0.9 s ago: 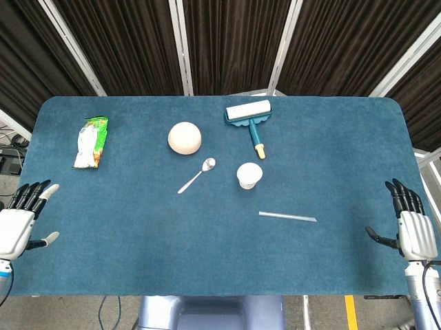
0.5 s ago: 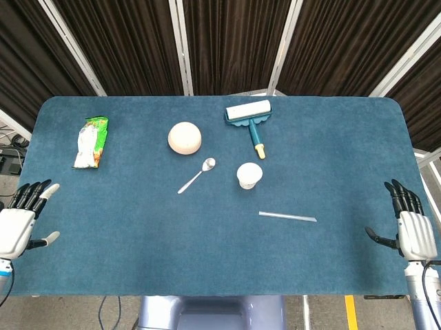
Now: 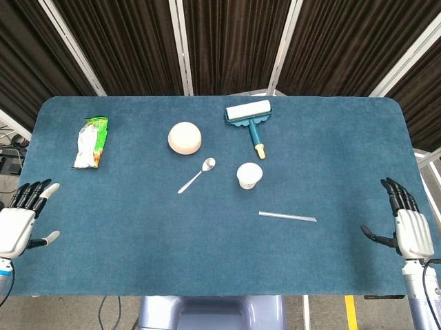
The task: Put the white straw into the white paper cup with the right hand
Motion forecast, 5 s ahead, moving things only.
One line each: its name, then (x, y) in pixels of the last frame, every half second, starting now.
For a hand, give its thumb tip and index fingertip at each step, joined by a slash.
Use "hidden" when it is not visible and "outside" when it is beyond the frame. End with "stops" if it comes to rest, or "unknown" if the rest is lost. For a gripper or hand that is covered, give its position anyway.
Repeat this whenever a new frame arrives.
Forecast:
white straw: (287, 217) (287, 217) (287, 217) (287, 217) (287, 217) (287, 217) (288, 214) (285, 200) (283, 161) (266, 140) (256, 148)
right robot hand: (362, 226)/(382, 180) (327, 217)/(335, 186) (283, 213)/(285, 197) (274, 216)/(276, 203) (275, 219)/(276, 209) (277, 219)/(278, 211) (279, 217)/(279, 210) (276, 202)/(276, 195) (282, 161)/(284, 152) (267, 138)/(271, 130) (257, 146)/(260, 140)

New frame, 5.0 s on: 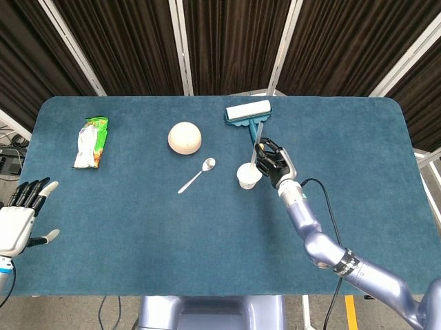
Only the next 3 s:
white straw: (256, 148) (254, 151) (251, 158) (250, 163) (255, 165) stops
right robot hand: (257, 146)/(260, 140) (254, 149)/(258, 143) (251, 153)/(255, 147) (251, 156)/(255, 150) (284, 153)/(287, 144) (327, 159)/(328, 146) (355, 202)/(371, 163)

